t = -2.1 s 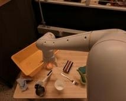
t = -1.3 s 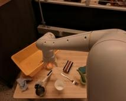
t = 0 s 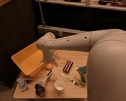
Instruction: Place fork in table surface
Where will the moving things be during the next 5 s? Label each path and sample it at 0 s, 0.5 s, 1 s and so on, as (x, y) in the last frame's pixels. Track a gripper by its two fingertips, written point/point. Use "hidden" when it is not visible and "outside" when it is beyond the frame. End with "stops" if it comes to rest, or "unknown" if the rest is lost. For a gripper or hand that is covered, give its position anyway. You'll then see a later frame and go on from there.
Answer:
robot's right gripper: (45, 66)/(57, 65) (51, 64)/(63, 61) (57, 62)/(67, 59) (57, 67)/(67, 64) (60, 74)/(70, 69) (64, 77)/(73, 72) (65, 79)/(74, 74) (65, 79)/(73, 74) (65, 79)/(72, 74) (67, 79)/(68, 78) (68, 79)/(68, 78)

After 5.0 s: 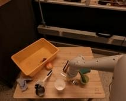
silver metal fork: (69, 79) (69, 79) (69, 79) (69, 79) (69, 79) (69, 79) (69, 79) (66, 82) (62, 85) stops
white paper cup: (60, 85) (60, 85) (60, 85) (60, 85) (60, 85) (60, 85) (60, 85) (59, 85) (59, 86) (59, 86) (57, 89)
robot's right gripper: (68, 79)/(68, 78) (67, 76)/(68, 75) (64, 78)/(71, 74) (63, 79)/(73, 73) (63, 80)/(73, 73) (63, 81)/(73, 74) (65, 80)/(70, 76) (67, 79)/(68, 78) (66, 80)/(68, 79) (61, 80)/(69, 76) (57, 81)/(70, 78)

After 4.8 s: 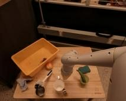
silver metal fork: (62, 85) (62, 85) (62, 85) (62, 85) (62, 85) (62, 85) (62, 85) (62, 85) (62, 84) (63, 82) (65, 74)
white paper cup: (59, 86) (53, 95) hidden hidden hidden hidden hidden hidden hidden hidden hidden
robot's right gripper: (58, 80)/(70, 75) (55, 85)/(68, 81) (55, 84)/(68, 80) (53, 85)/(65, 80) (52, 87)/(63, 82) (54, 89)/(63, 85) (56, 89)/(64, 85) (59, 88)/(63, 87) (60, 88)/(63, 87) (61, 87)/(64, 86) (61, 78)/(65, 77)

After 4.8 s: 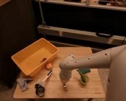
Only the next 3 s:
silver metal fork: (64, 78) (66, 67) (68, 56) (67, 56) (62, 61) (56, 69) (55, 71)
robot's right gripper: (61, 82)/(65, 81) (62, 71)/(66, 70) (67, 59)/(71, 59) (66, 58)/(70, 58) (61, 66)/(65, 66) (54, 71)/(57, 71) (53, 73)/(57, 73)

